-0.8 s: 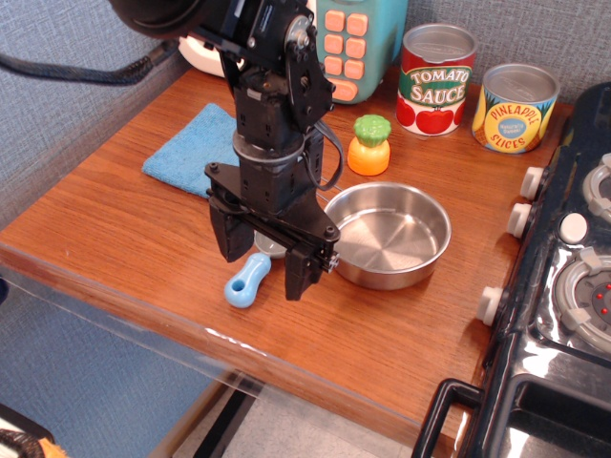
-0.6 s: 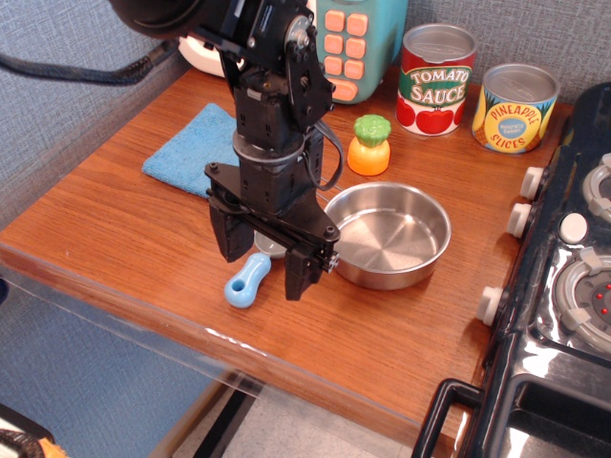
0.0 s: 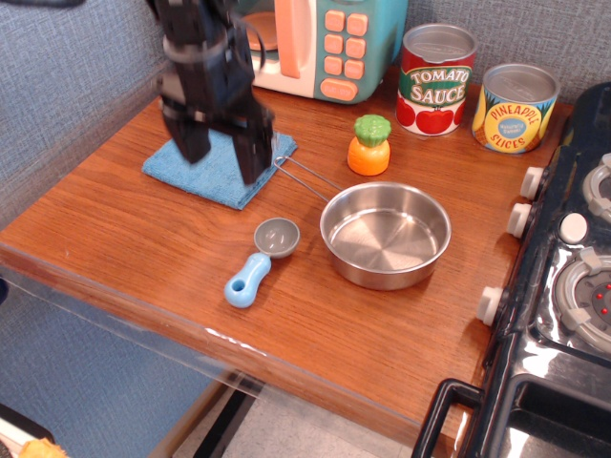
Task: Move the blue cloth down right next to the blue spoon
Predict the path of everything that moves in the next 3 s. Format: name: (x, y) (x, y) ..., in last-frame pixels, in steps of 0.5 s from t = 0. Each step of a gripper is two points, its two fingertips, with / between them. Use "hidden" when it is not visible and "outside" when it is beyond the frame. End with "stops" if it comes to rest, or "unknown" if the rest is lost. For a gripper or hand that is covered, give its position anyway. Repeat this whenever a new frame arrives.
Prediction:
blue cloth: (221, 158) (220, 160) (217, 169) (214, 178) (184, 213) (158, 247) (166, 249)
black robot gripper: (195, 160)/(253, 182) (181, 117)/(230, 136) (186, 138)/(232, 160) (191, 159)/(234, 183) (160, 195)/(203, 221) (133, 220)/(178, 250) (144, 200)/(192, 234)

